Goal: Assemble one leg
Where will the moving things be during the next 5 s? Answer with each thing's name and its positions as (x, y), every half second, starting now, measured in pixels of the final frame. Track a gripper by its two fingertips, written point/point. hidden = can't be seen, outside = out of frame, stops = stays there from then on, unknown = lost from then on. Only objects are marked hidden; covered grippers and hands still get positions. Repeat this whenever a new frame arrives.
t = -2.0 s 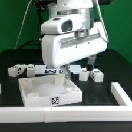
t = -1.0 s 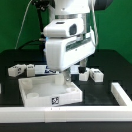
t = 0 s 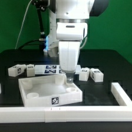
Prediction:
white square tabletop: (48, 90) (48, 90) (48, 90) (48, 90) (48, 90) (48, 90) (49, 90) (50, 91) (52, 91) (64, 91) (78, 94)
gripper: (71, 81)/(74, 74) (64, 80)/(63, 72) (63, 81)/(58, 73) (56, 81)/(50, 73) (53, 82)/(47, 74) (53, 85)/(48, 76) (52, 84)/(49, 78) (50, 81)/(50, 80) (51, 81)/(50, 80) (69, 82)/(69, 81) (84, 84)/(84, 83)

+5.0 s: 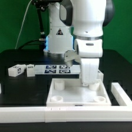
white square tabletop: (78, 94) (88, 95) (88, 95) (89, 96) (90, 96) stops
gripper: (84, 84)/(84, 83) (93, 85)/(92, 84) (92, 85)/(92, 84) (94, 86)/(94, 85) (95, 89)/(92, 82) (95, 90)/(92, 81) (94, 80)/(92, 72) (93, 74)/(94, 66) (89, 72)/(100, 67) (89, 72)/(106, 69) (91, 72)/(107, 69)

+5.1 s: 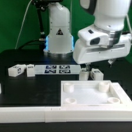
white table leg: (97, 75) (97, 75) (97, 75) hidden hidden hidden hidden (97, 70) (99, 64) (98, 60) (97, 59)
white table leg: (84, 74) (84, 74) (84, 74) hidden hidden hidden (71, 75) stops
gripper: (91, 71)/(107, 68) (91, 70)/(107, 66) (92, 71)/(107, 67) (90, 75)/(105, 71) (89, 75)/(104, 71) (93, 73)/(100, 71) (93, 73)/(100, 72) (94, 60)/(101, 58) (95, 55)/(103, 54) (93, 58)/(101, 57) (90, 56)/(98, 55)

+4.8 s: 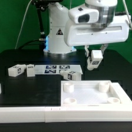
white table leg: (95, 60) (99, 59) (109, 65) (117, 72) (116, 74) (116, 79) (116, 86) (116, 87) (115, 87) stops
gripper: (90, 56)/(98, 55) (91, 55)/(100, 54) (101, 57)/(111, 56) (110, 67)/(119, 65) (109, 68)/(118, 66) (107, 72)/(117, 71) (108, 81)/(118, 79) (108, 82)/(118, 80) (103, 83)/(123, 79) (103, 80)/(124, 77) (104, 72)/(126, 68)

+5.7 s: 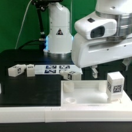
gripper: (99, 76)/(121, 71) (101, 77)/(123, 72) (103, 83)/(126, 77) (106, 83)/(124, 79) (110, 82)/(121, 80) (109, 80)/(121, 82) (110, 79)/(120, 83) (105, 79)/(127, 86) (103, 82)/(130, 83) (102, 85)/(127, 80) (105, 84)/(125, 81)

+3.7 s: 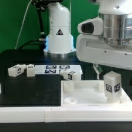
gripper: (104, 80)/(130, 85) (102, 83)/(129, 82) (102, 85)/(127, 80) (109, 84)/(121, 82) (109, 82)/(121, 83) (109, 81)/(119, 85) (105, 80)/(127, 87) (104, 82)/(131, 84) (105, 86)/(128, 81) (107, 87)/(123, 80) (111, 85)/(120, 82)

